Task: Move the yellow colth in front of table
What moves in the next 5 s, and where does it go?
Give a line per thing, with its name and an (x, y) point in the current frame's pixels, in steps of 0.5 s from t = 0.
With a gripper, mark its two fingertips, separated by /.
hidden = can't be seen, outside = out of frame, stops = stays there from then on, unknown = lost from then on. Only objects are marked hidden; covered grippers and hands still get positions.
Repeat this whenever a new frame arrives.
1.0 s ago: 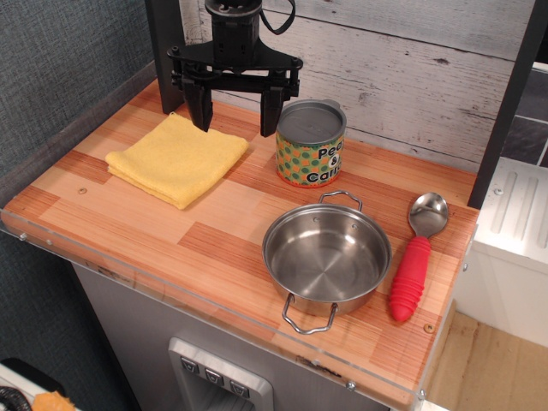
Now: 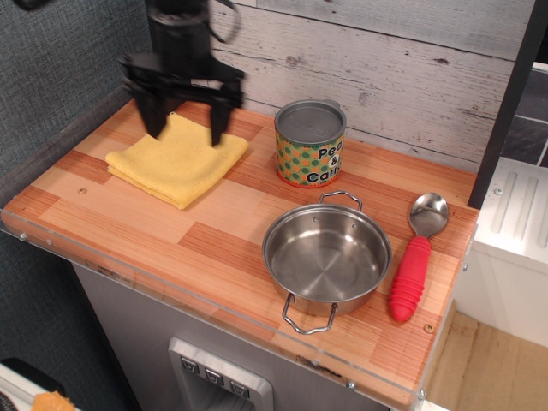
folded yellow cloth: (177, 160) (177, 160) (177, 160) (175, 162) (169, 168) (158, 178) (147, 187) (130, 200) (119, 208) (112, 212) (104, 216)
black robot gripper: (157, 137)/(216, 145) (162, 139)/(179, 142) (175, 153)/(181, 155) (171, 165)/(179, 167) (165, 176)/(173, 178) (155, 186)/(162, 189) (144, 197)/(152, 200) (128, 209)/(136, 212) (116, 218)/(124, 222) (104, 220)/(121, 225) (92, 222)/(117, 228)

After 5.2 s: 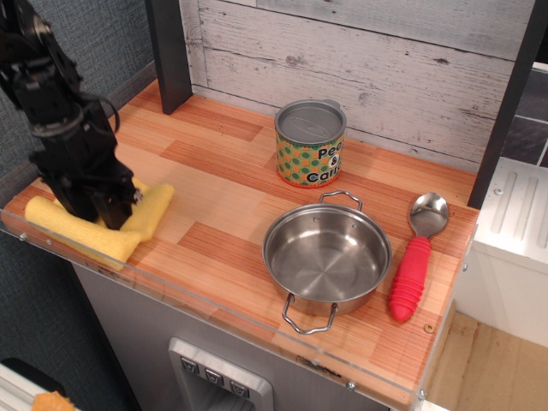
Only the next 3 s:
folded yellow cloth: (101, 218) (112, 216) (123, 215) (128, 214) stops
black robot gripper: (87, 223)/(116, 229) (81, 191)/(119, 201) (74, 159)/(122, 173) (99, 133)/(151, 149) (145, 111)/(196, 128) (179, 125)/(233, 146) (253, 137)/(311, 168)

